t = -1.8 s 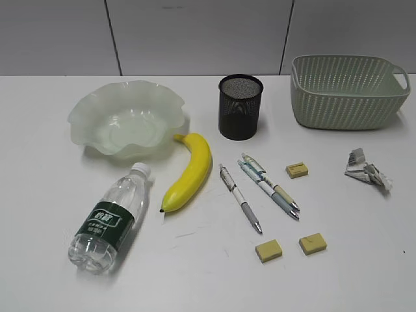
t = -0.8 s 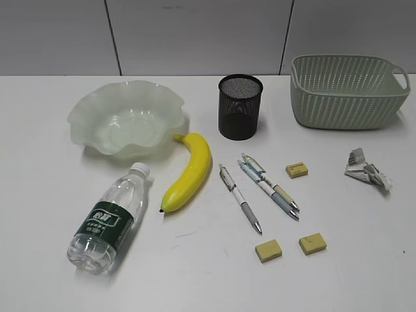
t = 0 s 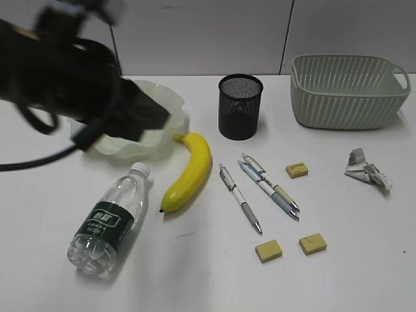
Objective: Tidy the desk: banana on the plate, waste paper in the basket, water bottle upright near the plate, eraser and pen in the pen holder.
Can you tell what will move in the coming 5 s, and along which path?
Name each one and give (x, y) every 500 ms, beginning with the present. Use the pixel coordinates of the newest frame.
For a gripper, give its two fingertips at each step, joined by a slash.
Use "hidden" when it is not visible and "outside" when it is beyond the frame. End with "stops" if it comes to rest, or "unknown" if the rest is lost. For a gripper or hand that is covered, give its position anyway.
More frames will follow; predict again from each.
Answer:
yellow banana: (190, 173) (190, 173) (190, 173) (193, 158) (162, 72) (125, 120) (132, 123) stops
crumpled waste paper: (368, 170) (368, 170) (368, 170) (368, 170) (368, 170) (368, 170) (368, 170) (368, 170) (368, 170) (368, 170) (379, 98)
robot's left gripper: (149, 108)/(161, 118) (193, 166)/(219, 184) (179, 175)/(205, 192) (183, 177)/(198, 187) (145, 88)/(162, 94) (110, 113)/(141, 122) (7, 104)/(40, 113) outside stops
robot's right gripper: outside outside outside outside outside outside outside outside outside (375, 164)/(403, 157) (379, 143)/(380, 143)

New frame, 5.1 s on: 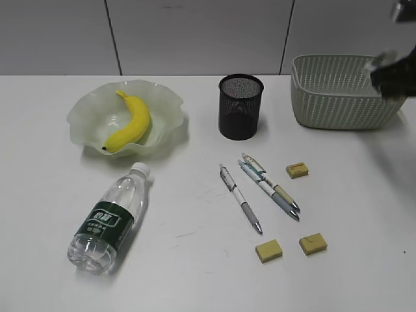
crumpled waste paper: (384, 68) (343, 85) (346, 90) (348, 94) hidden hidden hidden hidden hidden hidden hidden
clear water bottle with green label: (109, 219) (109, 219) (109, 219) (109, 219) (109, 219) (108, 202) (107, 174) (106, 148) (102, 170) (99, 191) (97, 195)
robot's left gripper: outside outside outside outside (10, 172)/(41, 177) (117, 183)/(146, 193) (129, 190)/(149, 196) (98, 119)/(120, 127) (99, 150)/(119, 159) (87, 163)/(114, 177) (65, 118)/(95, 129)
robot's right gripper: (387, 90)/(388, 90) (355, 55)/(378, 51) outside outside outside stops

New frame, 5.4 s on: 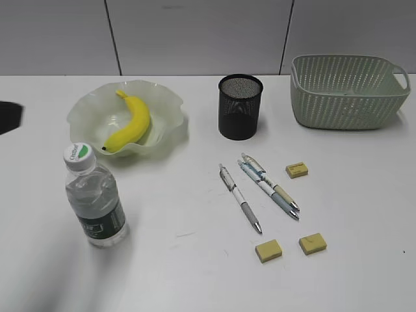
white pen with grey grip: (240, 198) (240, 198) (240, 198) (240, 198) (240, 198) (241, 193) (241, 146) (241, 100) (237, 92) (233, 102) (233, 102)
robot's left gripper: outside/(24, 113) outside outside outside outside outside outside outside outside outside outside
robot's right gripper: outside outside outside (400, 145)/outside (242, 168)/(258, 158) (217, 187)/(234, 177) (209, 120)/(216, 117) (251, 13)/(258, 11) (247, 25)/(274, 21) outside outside

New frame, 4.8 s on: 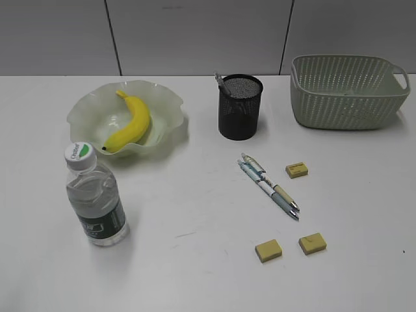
white pen with beige grip: (270, 181) (270, 181) (270, 181) (270, 181) (270, 181) (270, 181) (271, 181) (268, 183) (265, 184) (259, 184) (253, 186)
white pen with blue grip: (268, 190) (268, 190) (268, 190) (268, 190) (267, 191) (266, 194) (261, 199) (259, 201) (259, 201) (256, 199) (249, 200)
robot's left gripper: outside (23, 36)/(38, 40) (280, 127)/(297, 129) (284, 154)/(300, 152) (263, 171)/(278, 169) (262, 180)/(277, 177) (263, 180)/(277, 177) (257, 182)/(270, 181) (257, 180)/(269, 178) (246, 181)/(258, 180) (237, 181)/(249, 182)
robot's right gripper: outside/(175, 2) outside stops

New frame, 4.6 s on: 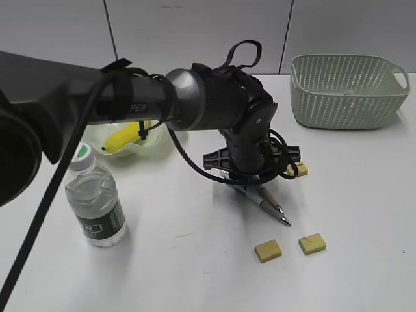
white pen with beige grip: (258, 185) (252, 186) (245, 188) (249, 180) (282, 73) (263, 44) (247, 71) (240, 97) stops
white pen with blue grip: (255, 198) (247, 200) (239, 202) (222, 198) stops
robot's left gripper: (245, 181)/(257, 180) (235, 182)/(247, 183) (236, 183)/(247, 183) (242, 181)/(247, 181) (300, 47)/(306, 48) (259, 25)/(264, 26) (253, 48)/(265, 52) outside/(215, 2) (17, 18)/(40, 24) outside outside

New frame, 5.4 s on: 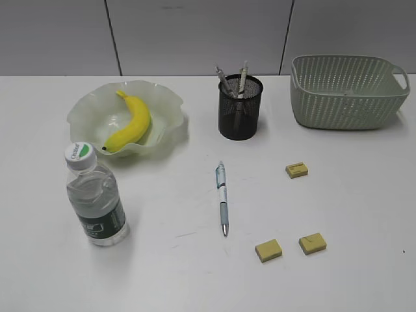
white pen with blue grip: (222, 198) (222, 198) (222, 198) (223, 196) (220, 129) (221, 53) (235, 81) (242, 97) stops
robot's left gripper: outside outside outside outside outside outside outside outside outside outside (225, 148)/(236, 171)
robot's right gripper: outside (280, 165)/(294, 159) (201, 167)/(228, 160) (209, 186)/(225, 182) (204, 103)/(212, 102) (241, 13)/(248, 11) (238, 54)/(256, 50) (318, 72)/(343, 64) outside outside outside

